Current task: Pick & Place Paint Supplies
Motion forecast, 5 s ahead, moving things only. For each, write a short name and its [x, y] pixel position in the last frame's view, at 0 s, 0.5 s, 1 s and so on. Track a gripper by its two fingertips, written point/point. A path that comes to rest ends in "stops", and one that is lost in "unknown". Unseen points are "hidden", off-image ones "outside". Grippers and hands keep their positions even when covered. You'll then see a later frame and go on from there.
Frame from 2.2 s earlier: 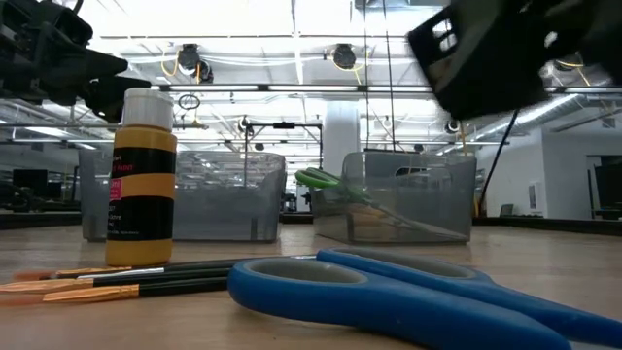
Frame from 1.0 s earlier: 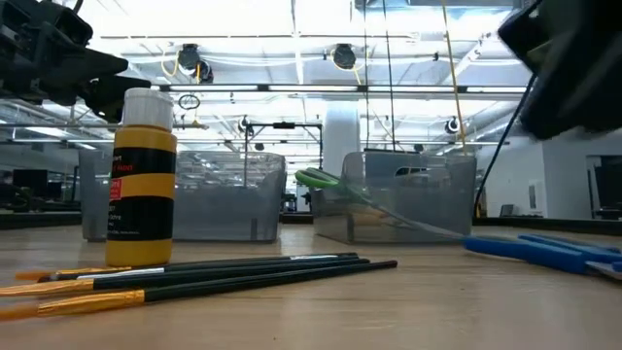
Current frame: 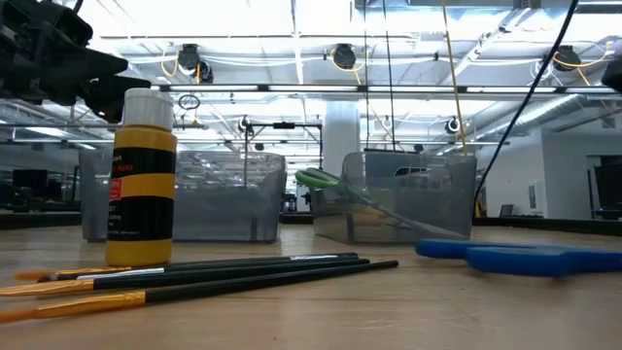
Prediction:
blue-handled scissors: [579, 260] [578, 261] [576, 263] [575, 263] [577, 268] [581, 273] [581, 254] [564, 261] [549, 280] [541, 279] [513, 273]
robot's right gripper: outside outside outside outside/[556, 177] outside/[507, 264] outside/[493, 309] [495, 311]/[478, 301] [435, 119]/[416, 125] [530, 162]/[528, 162] outside [491, 275]/[491, 275]

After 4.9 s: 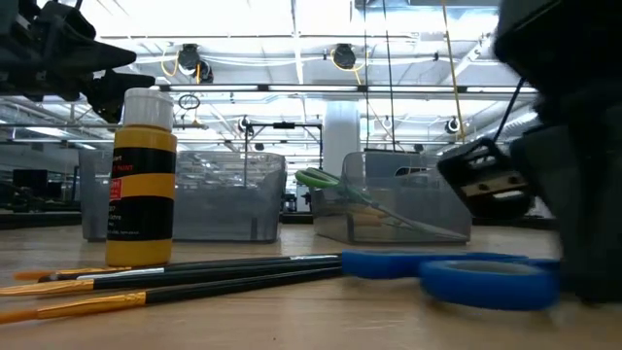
blue-handled scissors: [515, 274] [505, 269] [496, 264] [494, 262] [494, 262] [499, 262] [524, 261] [537, 261] [540, 260] [543, 258] [546, 255]
black paintbrush with gold ferrule: [194, 291] [184, 285] [173, 279] [171, 278] stops
black paintbrush with gold ferrule: [177, 277] [171, 274] [165, 271] stops
black paintbrush with silver ferrule: [192, 267] [184, 264] [175, 261] stops
robot's left gripper: [153, 79]/[134, 57] [154, 74]/[134, 51] [142, 14]/outside outside [403, 55]/[406, 22] [417, 190]/[418, 191] [410, 271]/[410, 272] [404, 278]/[405, 278] [411, 274]/[411, 274] [410, 271]/[411, 272] [414, 269]/[414, 269]
robot's right gripper: [551, 302]/[551, 302] [492, 183]/[492, 183] [519, 209]/[519, 209] [494, 144]/[494, 144] [519, 74]/[519, 74] [538, 51]/[538, 51] [536, 32]/[536, 32] outside outside outside outside

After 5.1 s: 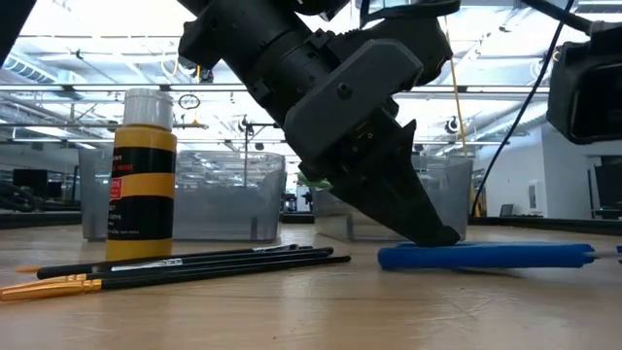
blue-handled scissors: [546, 255] [565, 259] [583, 262] [575, 259] [562, 256] [564, 256] [565, 257] [535, 195] [425, 59] [346, 106] [360, 174]
robot's left gripper: [414, 268]/[415, 268] [412, 279]/[413, 279] [431, 310]/[431, 310] [428, 303]/[428, 303] [425, 301]/[426, 301] [425, 299]/[425, 299] [428, 296]/[430, 296] [507, 44]/[509, 42] outside outside outside
robot's right gripper: outside outside outside/[599, 173] outside/[581, 69] outside/[601, 214] outside outside outside [466, 98]/[464, 99] [376, 144]/[377, 145] [388, 162]/[392, 166]

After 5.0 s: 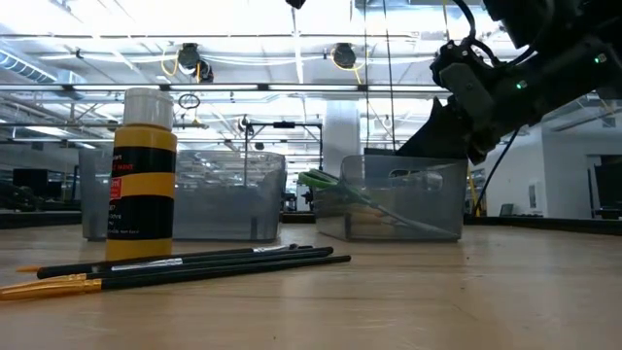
blue-handled scissors: [362, 173] [360, 190] stops
robot's left gripper: outside outside [362, 13]/[365, 9] [70, 42]/[70, 39] outside outside outside outside outside outside outside
robot's right gripper: [388, 162]/[392, 165] [382, 151]/[389, 160] [379, 143]/[383, 153] [381, 145]/[382, 152] [381, 146]/[381, 152] [380, 144]/[380, 151] [379, 143]/[380, 149] [377, 138]/[378, 145] stops

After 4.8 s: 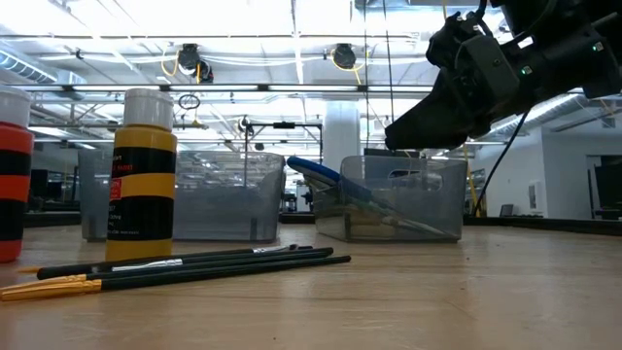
red paint bottle: [5, 178] [5, 178] [6, 177] [27, 179] [63, 183] [100, 186] [106, 188] [119, 56] [225, 52] [332, 47] [357, 57]
robot's left gripper: outside outside outside [13, 194]/[33, 180] outside/[15, 221] [94, 186]/[122, 188] [132, 201]/[151, 202] [148, 82]/[161, 79] [350, 65]/[366, 55] [373, 69]/[386, 60] [374, 75]/[387, 67]
robot's right gripper: [377, 137]/[378, 145] [376, 136]/[377, 144] [376, 136]/[377, 144] [376, 134]/[377, 143] [376, 134]/[377, 143] [376, 134]/[377, 143] [376, 134]/[377, 143] [374, 129]/[375, 139] [373, 88]/[362, 102] outside/[359, 21] outside/[350, 4]

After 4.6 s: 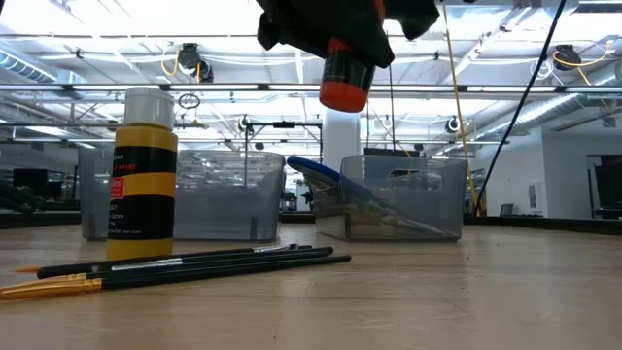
red paint bottle: [353, 46] [358, 60] [363, 75] [359, 91] [355, 123] [365, 154] hidden hidden hidden hidden hidden
black paintbrush with gold ferrule: [167, 277] [167, 277] [167, 277] [167, 277] [167, 277] [167, 277] [167, 277] [167, 277] [167, 277] [172, 279] [180, 282]
black paintbrush with gold ferrule: [163, 270] [163, 270] [163, 270] [163, 270] [163, 270] [163, 270] [163, 270] [163, 270] [163, 270] [172, 270] [188, 270]
robot's left gripper: [373, 70]/[386, 62] [373, 77]/[386, 69] [367, 21]/outside outside [258, 42]/[270, 22] [253, 77]/[260, 61] [255, 86]/[260, 70] [254, 88]/[259, 73] [251, 95]/[257, 79] [252, 93]/[259, 74] [252, 93]/[260, 71]
robot's right gripper: outside/[352, 12] outside/[348, 11] [353, 19]/[346, 31] [352, 46]/[349, 56] [351, 98]/[354, 102] [357, 150]/[361, 152] [356, 179]/[360, 180] [351, 143]/[361, 147] [323, 23]/[317, 42] [233, 194]/[234, 192] [278, 261]/[278, 249]

